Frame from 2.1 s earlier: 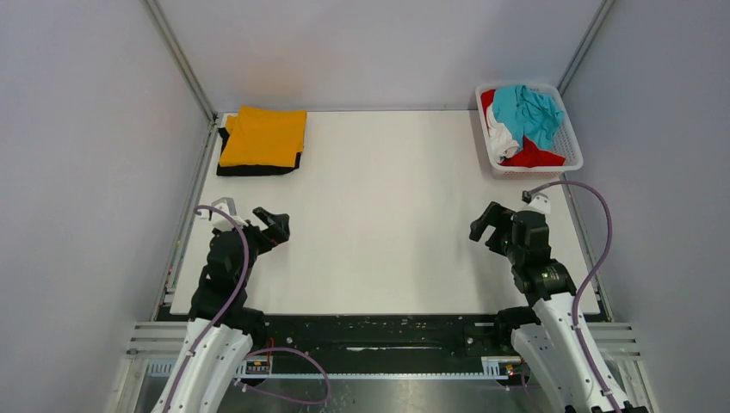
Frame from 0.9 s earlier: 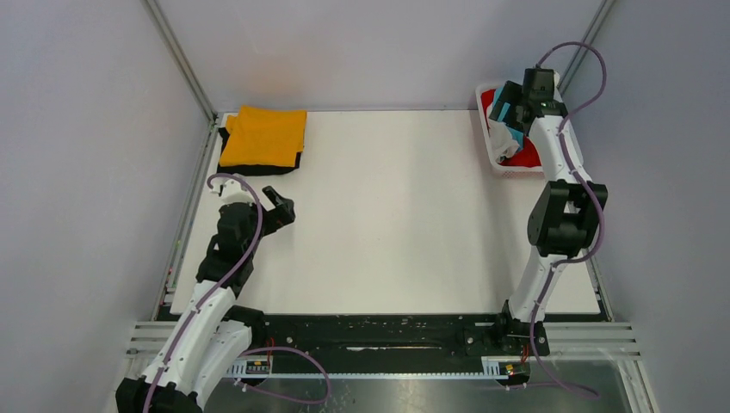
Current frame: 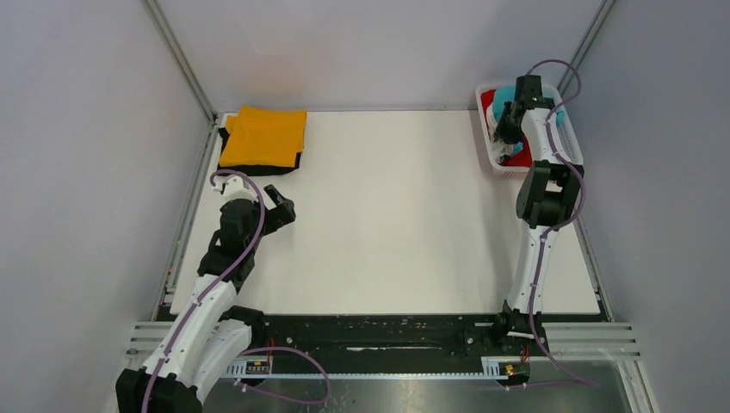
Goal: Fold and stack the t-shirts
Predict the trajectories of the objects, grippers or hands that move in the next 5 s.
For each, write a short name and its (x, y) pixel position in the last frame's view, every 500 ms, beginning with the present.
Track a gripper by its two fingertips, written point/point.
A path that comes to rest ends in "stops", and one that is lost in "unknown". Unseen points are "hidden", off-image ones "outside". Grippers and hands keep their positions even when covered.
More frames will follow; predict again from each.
teal t-shirt: (527, 116) (528, 114) (529, 114) (529, 123) (526, 125) (526, 125) (527, 122) (530, 122) (541, 113) (558, 91) (561, 61)
white t-shirt: (504, 136) (511, 124) (516, 115) (512, 123) (506, 130) stops
robot's right gripper: (496, 139)/(502, 141) (508, 117)/(508, 117) (544, 55)/(544, 55) (534, 89)/(534, 89) (486, 130)/(502, 132) (498, 101)/(527, 106) (515, 106)/(537, 117) (530, 118)/(533, 121) (542, 106)/(542, 106) (587, 31)/(587, 31) outside

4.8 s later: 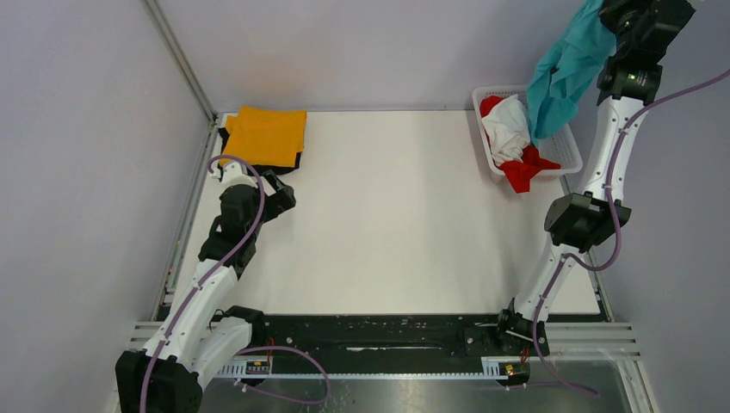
teal t-shirt: (567, 71) (549, 39) (404, 110) (366, 198) (365, 218) (365, 218) (365, 218) (365, 216) (365, 209) (407, 198) (397, 209)
robot's left gripper: (262, 202)/(290, 188) (263, 200)/(291, 186) (255, 207)/(282, 191) (257, 229)/(283, 209) (271, 258)/(296, 238) (290, 279)/(312, 263) (311, 270)/(312, 269) (310, 266)/(311, 265) (305, 239)/(306, 239) (261, 170)/(262, 170) (189, 162)/(189, 162)
robot's right gripper: outside outside outside (441, 177)/(469, 189) (454, 205)/(483, 216) (436, 222)/(462, 229) (417, 231)/(439, 234) (416, 224)/(430, 225) (450, 212)/(450, 212) (522, 146)/(522, 146) (596, 149)/(596, 149)

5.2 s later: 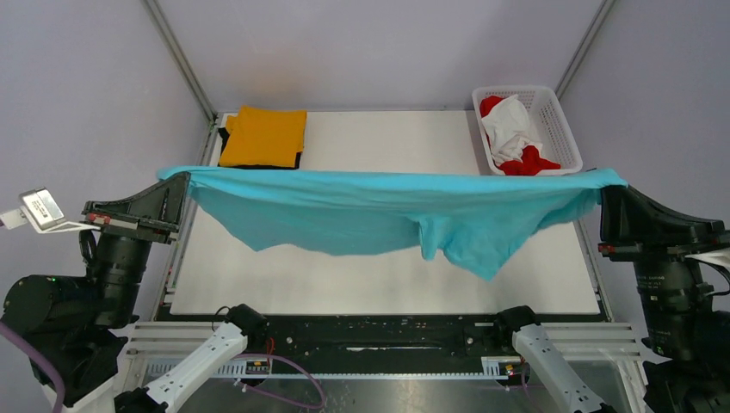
teal t-shirt: (394, 213) (388, 247) (379, 241) (379, 217) stops
robot's left gripper: (187, 168)/(187, 167) (254, 177)/(255, 176) (274, 179)/(275, 179) (262, 170)/(288, 152) (248, 238)/(274, 215) (257, 272)/(279, 255) (261, 266)/(277, 253) (266, 251)/(271, 247) stops
robot's right gripper: (608, 169)/(608, 169) (515, 190)/(515, 190) (472, 189)/(472, 189) (455, 155)/(486, 162) (465, 186)/(495, 197) (463, 196)/(494, 207) (464, 197)/(495, 208) (464, 198)/(496, 208) (443, 224)/(475, 228) (425, 274)/(451, 272) (437, 278)/(443, 277)

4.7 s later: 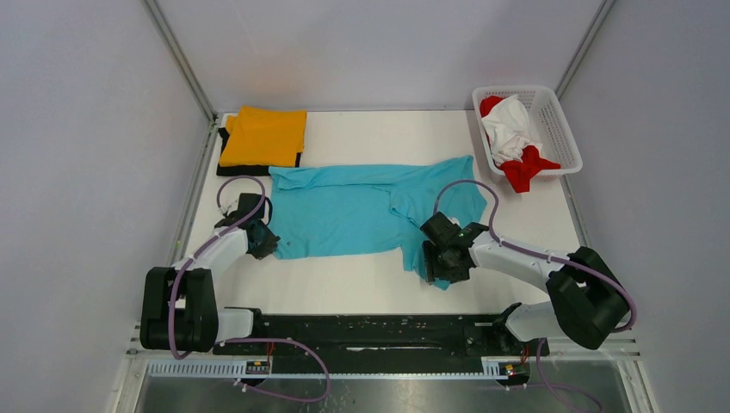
teal t-shirt: (379, 216) (378, 214) (378, 192) (399, 193) (401, 235) (389, 268) (380, 260) (379, 254) stops
robot's left gripper: (271, 250)/(272, 250) (270, 253)/(271, 252) (268, 194)/(268, 193) (221, 137)/(222, 136) (153, 164)/(153, 164) (202, 147)/(203, 147) (258, 187)/(259, 187) (268, 175)/(269, 174) (274, 165)/(284, 157) (278, 167)/(302, 146) (305, 224)/(330, 206)
robot's right gripper: (430, 282)/(450, 281) (440, 274)/(440, 274) (460, 177)/(460, 177) (548, 120)/(548, 120) (633, 176)/(633, 176) (561, 150)/(561, 150) (478, 173)/(478, 173) (463, 167)/(463, 167) (453, 146)/(461, 147) (429, 165)/(457, 171) (417, 216)/(444, 223)

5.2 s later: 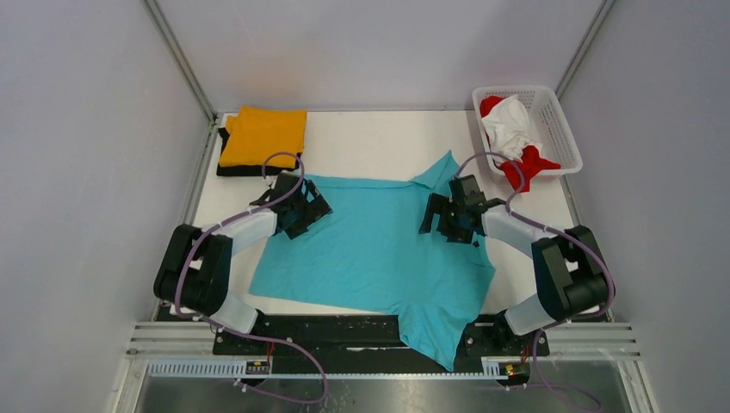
teal t-shirt: (379, 252) (385, 263) (388, 270) (386, 270) (386, 270) (386, 270) (386, 268) (386, 264) (386, 262) (386, 258) (389, 239)
robot's left gripper: (307, 230)/(331, 212) (295, 266)/(320, 246) (284, 231)/(307, 210) (275, 224)/(292, 208) (280, 210)/(286, 204) (282, 203)/(283, 200) (280, 201)/(282, 199) (264, 195)/(280, 173) (294, 221)/(316, 200) (313, 210)/(337, 192) (320, 188)/(342, 170)
robot's right gripper: (420, 231)/(447, 238) (433, 260)/(462, 269) (410, 203)/(435, 213) (399, 191)/(423, 202) (405, 198)/(431, 208) (405, 199)/(430, 210) (395, 178)/(419, 189) (382, 152)/(406, 164) (411, 205)/(438, 213) (426, 206)/(453, 216) (427, 177)/(451, 190)

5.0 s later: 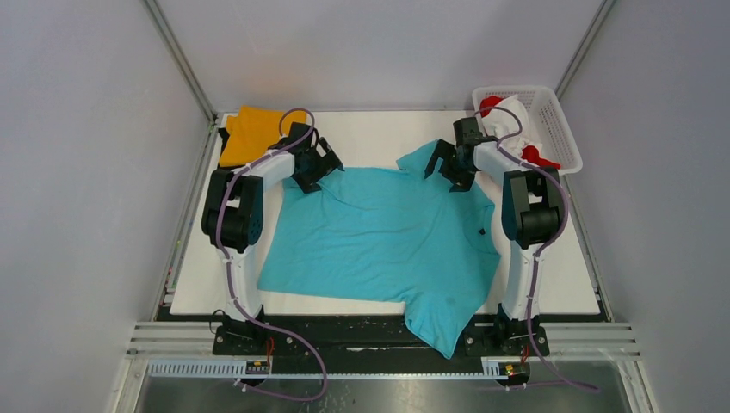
robot's left gripper: (320, 188)/(342, 170) (314, 189)/(338, 171) (269, 262)/(294, 239) (265, 297)/(277, 277) (267, 287)/(271, 280) (270, 275)/(270, 274) (269, 271)/(270, 271) (270, 271)/(271, 270) (272, 280)/(272, 280) (272, 286)/(273, 286) (277, 255)/(278, 254)
robot's right gripper: (427, 177)/(451, 189) (431, 173)/(456, 185) (458, 192)/(484, 208) (458, 196)/(484, 212) (461, 198)/(488, 214) (453, 217)/(480, 229) (434, 325)/(454, 317) (437, 346)/(446, 341) (452, 341)/(452, 341) (458, 337)/(458, 337) (444, 272)/(444, 272)

